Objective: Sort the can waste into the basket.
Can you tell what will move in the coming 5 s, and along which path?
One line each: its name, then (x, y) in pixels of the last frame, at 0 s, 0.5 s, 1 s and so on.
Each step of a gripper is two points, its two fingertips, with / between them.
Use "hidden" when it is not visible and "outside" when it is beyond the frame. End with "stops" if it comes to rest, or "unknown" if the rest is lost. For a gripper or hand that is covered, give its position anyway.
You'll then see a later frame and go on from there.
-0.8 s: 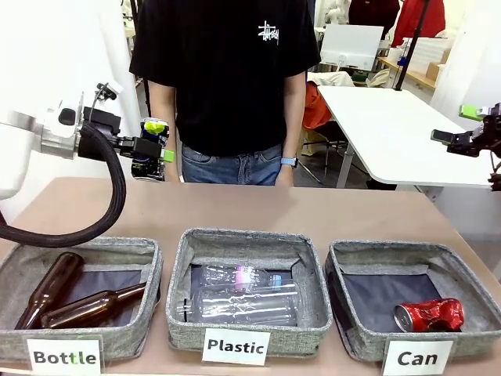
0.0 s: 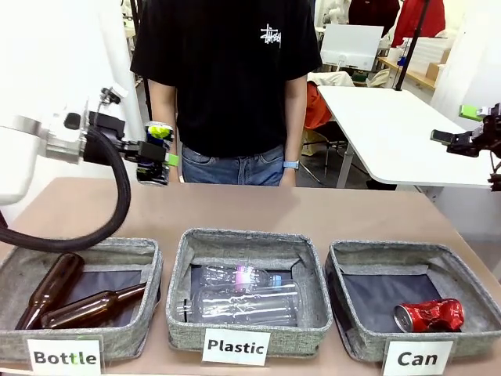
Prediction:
black and green can: (156, 154) (297, 193) (396, 225) (422, 244) (423, 252) (398, 294) stops
robot's left gripper: (184, 164)/(184, 164) (322, 225)/(322, 225) (428, 240)/(428, 240) (434, 266)/(421, 252) (437, 271)/(417, 250) (439, 271)/(417, 248) (406, 252)/(387, 237) (274, 164)/(258, 175) (305, 181)/(287, 190) (249, 155)/(237, 177) (132, 183)/(125, 216)
robot's right gripper: (433, 133)/(460, 108) (495, 155)/outside outside outside outside outside outside (437, 173)/(451, 155) (411, 169)/(422, 151) (384, 192)/(386, 166) (375, 190)/(386, 153)

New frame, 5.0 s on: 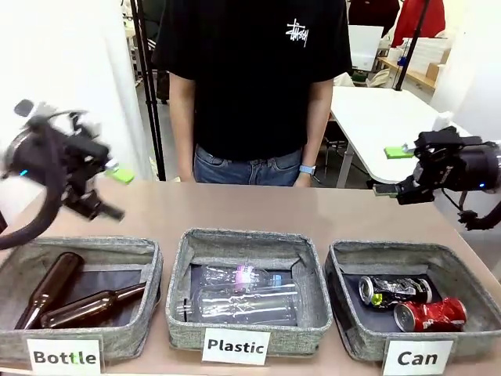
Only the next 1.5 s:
robot's left gripper: (132, 183)/(125, 216) (88, 169)/(93, 209) (102, 190)/(102, 228) (101, 190)/(101, 228)

